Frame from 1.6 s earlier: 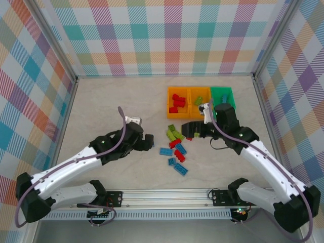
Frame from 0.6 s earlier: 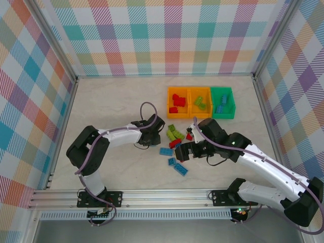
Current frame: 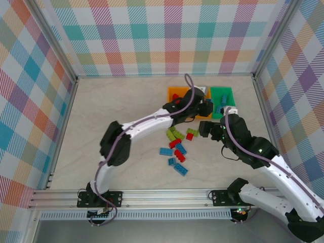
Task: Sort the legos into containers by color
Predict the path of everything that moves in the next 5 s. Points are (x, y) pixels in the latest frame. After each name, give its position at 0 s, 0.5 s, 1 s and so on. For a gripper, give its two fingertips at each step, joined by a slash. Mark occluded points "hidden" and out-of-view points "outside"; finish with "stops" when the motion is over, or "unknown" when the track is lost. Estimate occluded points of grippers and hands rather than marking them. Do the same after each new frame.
blue lego brick: (209, 102) (214, 104) (219, 106) (223, 108) (223, 108) (223, 108) hidden hidden (223, 108) hidden (223, 108)
green lego brick: (171, 135) (171, 135) (171, 135) (171, 135) (171, 135) (171, 136) hidden hidden (197, 101) stops
robot's left gripper: (205, 105)/(210, 106) (220, 95)/(225, 96) (211, 97)/(219, 99) (172, 112)/(179, 118) (136, 145)/(143, 157) (138, 147)/(144, 168) (138, 146)/(145, 167) (137, 143)/(146, 164) (137, 143)/(147, 162) (136, 140)/(148, 157) (160, 139)/(173, 147)
robot's right gripper: (203, 123)/(223, 124) (211, 129)/(231, 131) (210, 132)/(230, 134) (191, 136)/(210, 135) (172, 136)/(182, 134) (166, 136)/(172, 134) (166, 137)/(169, 136) (189, 103)/(193, 103) (194, 89)/(201, 90) (193, 109)/(201, 111) (193, 149)/(201, 150)

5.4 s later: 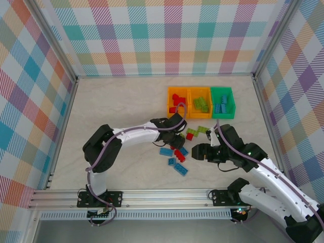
long red lego brick: (176, 144) (177, 145) (177, 145) hidden hidden hidden (175, 104) stops
robot's left gripper: (172, 139)/(180, 143) (175, 139)/(182, 143) (177, 140)/(181, 143) (174, 129)/(178, 130) (178, 91)/(181, 92) (169, 97)/(177, 99) (145, 127)/(154, 134) (140, 143)/(153, 158) (138, 142)/(151, 158) (134, 139)/(148, 155) (126, 136)/(141, 151)
robot's right gripper: (192, 154)/(201, 155) (191, 154)/(201, 156) (191, 154)/(201, 156) (192, 151)/(202, 153) (193, 146)/(203, 148) (194, 147)/(205, 150) (176, 133)/(188, 133) (166, 125)/(176, 124) (168, 128)/(173, 127) (186, 103)/(191, 103) (194, 98)/(204, 100)

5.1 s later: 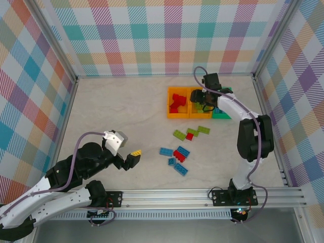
green lego brick: (180, 135) (180, 135) (180, 136) hidden hidden (197, 96) (197, 96) (197, 96) (197, 96) (197, 96) hidden
robot's left gripper: (125, 135)/(141, 150) (125, 135)/(141, 150) (138, 142)/(151, 159) (139, 143)/(151, 160) (134, 140)/(148, 157) (133, 138)/(147, 154) (133, 138)/(148, 153) (137, 140)/(150, 156) (135, 139)/(149, 156) stops
robot's right gripper: (194, 98)/(204, 100) (180, 118)/(192, 116) (172, 137)/(182, 130) (176, 137)/(180, 134) (190, 103)/(195, 102) (194, 91)/(202, 92) (199, 109)/(208, 111) (189, 137)/(200, 140) (186, 137)/(194, 139) (189, 140)/(194, 141) (180, 113)/(185, 113)

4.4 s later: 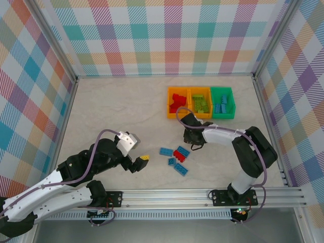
blue lego brick: (166, 152) (166, 152) (166, 152) (166, 152) (166, 152) (166, 152) (166, 151) (166, 150) (164, 151) (175, 138) (200, 117)
robot's left gripper: (135, 139)/(148, 156) (134, 139)/(148, 156) (132, 138)/(146, 155) (134, 137)/(150, 151) (139, 150)/(154, 144) (158, 158)/(171, 146) (161, 156)/(169, 149) (163, 152)/(168, 147) (158, 153)/(165, 148) (163, 147)/(168, 145) (209, 102)/(214, 102)
robot's right gripper: (189, 138)/(193, 139) (183, 124)/(188, 124) (176, 101)/(183, 101) (179, 105)/(190, 105) (180, 142)/(192, 140) (181, 152)/(195, 149) (184, 153)/(199, 151) (183, 155)/(199, 152) (182, 155)/(199, 153) (182, 154)/(199, 151) (201, 136)/(220, 136)

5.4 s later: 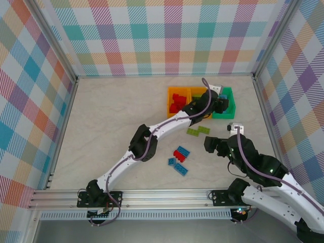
robot's left gripper: (219, 99)/(226, 100) (204, 104)/(213, 106) (164, 125)/(173, 136) (137, 144)/(145, 162) (137, 144)/(145, 162) (136, 144)/(145, 162) (136, 144)/(145, 162) (136, 145)/(145, 164) (138, 149)/(146, 169) (139, 150)/(145, 172) (139, 148)/(146, 169)
robot's right gripper: (208, 137)/(227, 138) (206, 140)/(226, 140) (183, 153)/(200, 149) (185, 148)/(194, 149) (185, 146)/(193, 147) (184, 143)/(199, 147) (178, 144)/(194, 150) (186, 147)/(194, 151) (190, 139)/(195, 141) (220, 96)/(225, 98) (218, 91)/(226, 95)

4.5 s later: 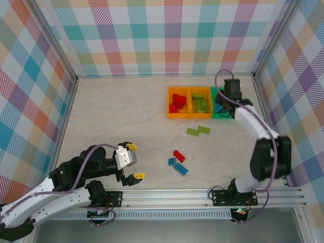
green lego brick: (192, 132) hidden hidden hidden hidden (193, 128) (194, 111) (195, 101) stops
robot's right gripper: (220, 96)/(225, 98) (218, 91)/(226, 95) (196, 111)/(205, 111) (188, 134)/(198, 125) (188, 136)/(193, 130) (189, 137)/(193, 134) (200, 95)/(205, 94) (193, 96)/(202, 95) (201, 114)/(213, 117) (199, 126)/(215, 132) (197, 127)/(212, 132)

